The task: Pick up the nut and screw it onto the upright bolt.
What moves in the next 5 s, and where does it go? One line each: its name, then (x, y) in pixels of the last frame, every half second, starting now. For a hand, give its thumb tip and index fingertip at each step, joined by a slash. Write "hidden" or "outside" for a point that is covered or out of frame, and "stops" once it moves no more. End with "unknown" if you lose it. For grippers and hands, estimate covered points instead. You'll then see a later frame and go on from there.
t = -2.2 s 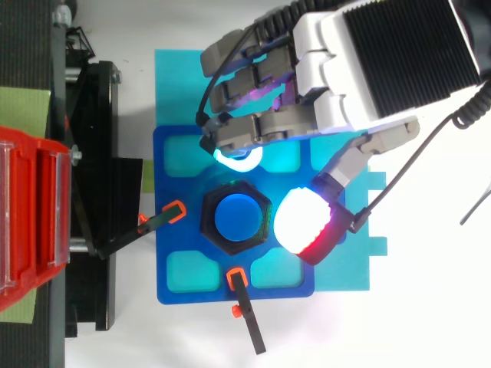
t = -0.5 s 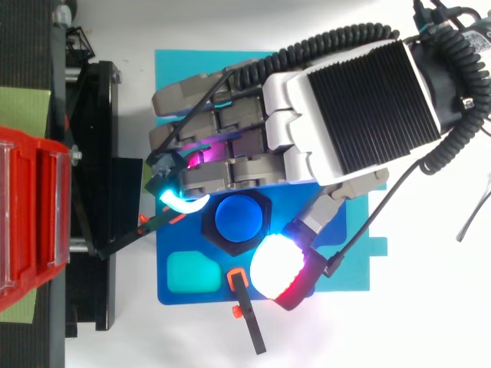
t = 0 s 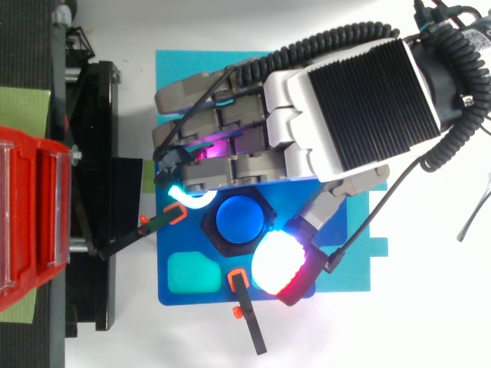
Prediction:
five-fingered robot hand: (268, 267)/(194, 199) (275, 250)/(211, 182) (290, 212)/(238, 153) (280, 230)/(199, 164) (273, 255)/(178, 187) (271, 268)/(188, 201) (273, 257)/(202, 191) (276, 240)/(217, 177) (276, 236)/(212, 171) (274, 239)/(192, 170) (272, 242)/(173, 169)

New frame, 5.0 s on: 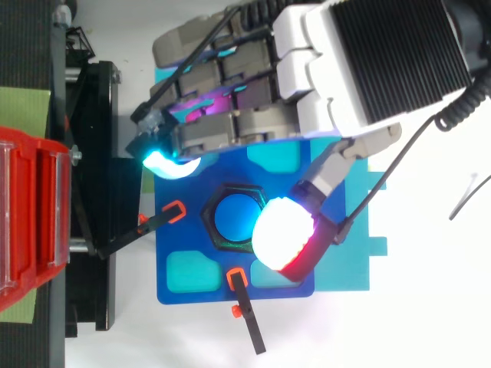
five-fingered robot hand: (272, 242)/(173, 169) (269, 251)/(183, 182) (266, 260)/(193, 195) (267, 252)/(205, 188) (270, 241)/(213, 177) (273, 231)/(220, 168) (275, 234)/(199, 167) (263, 262)/(170, 191) (253, 279)/(168, 210) (251, 284)/(178, 218) (253, 273)/(190, 210)

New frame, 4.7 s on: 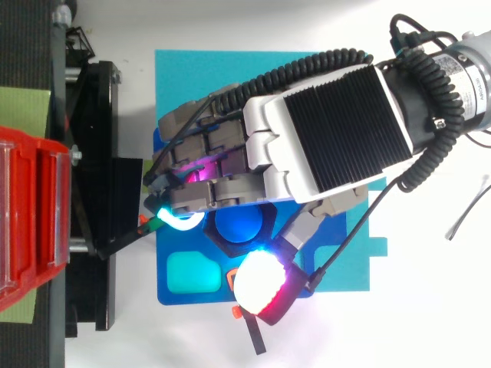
five-fingered robot hand: (250, 285)/(183, 221) (256, 265)/(195, 203) (261, 244)/(208, 184) (267, 226)/(218, 168) (267, 221)/(203, 156) (257, 245)/(172, 177) (252, 277)/(171, 210) (255, 275)/(183, 212) (258, 262)/(193, 199) (264, 239)/(212, 180) (269, 222)/(218, 163)

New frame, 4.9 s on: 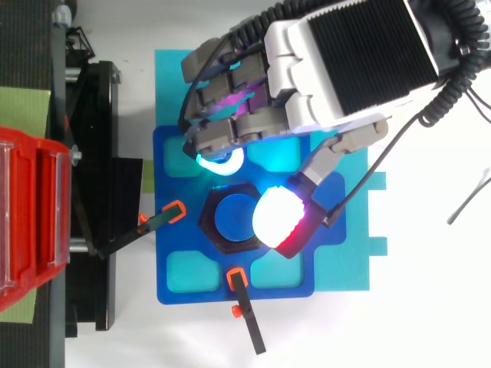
five-fingered robot hand: (269, 224)/(222, 166) (270, 215)/(202, 150) (260, 251)/(159, 187) (258, 268)/(163, 207) (259, 264)/(181, 204) (262, 254)/(197, 195) (265, 238)/(209, 180) (267, 229)/(214, 171) (267, 226)/(203, 165) (264, 234)/(180, 173) (262, 249)/(179, 190)

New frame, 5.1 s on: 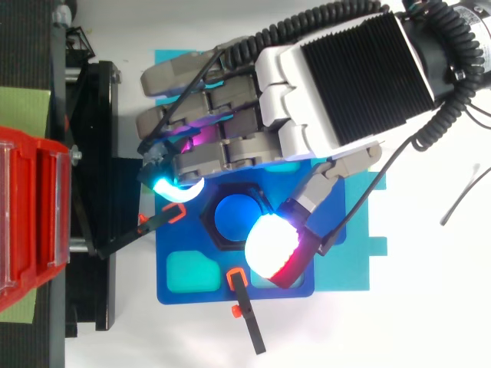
five-fingered robot hand: (262, 251)/(180, 193) (264, 255)/(193, 198) (266, 242)/(205, 184) (269, 227)/(217, 168) (268, 223)/(200, 160) (258, 243)/(170, 176) (253, 265)/(163, 201) (253, 272)/(172, 211) (255, 274)/(181, 214) (256, 267)/(188, 207) (261, 254)/(195, 196)

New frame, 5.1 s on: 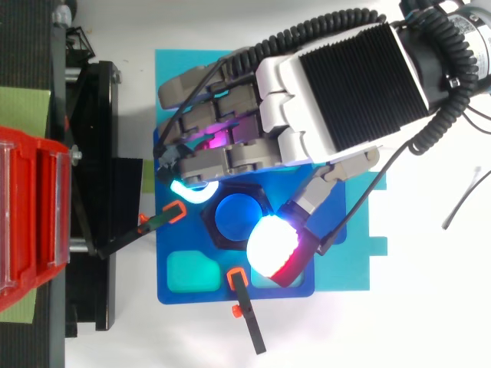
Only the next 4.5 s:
five-fingered robot hand: (262, 251)/(196, 194) (268, 230)/(216, 172) (269, 223)/(221, 163) (268, 223)/(209, 163) (298, 215)/(222, 146) (387, 178)/(300, 94) (448, 141)/(370, 54) (472, 112)/(416, 30) (489, 89)/(457, 13) (489, 93)/(467, 18)

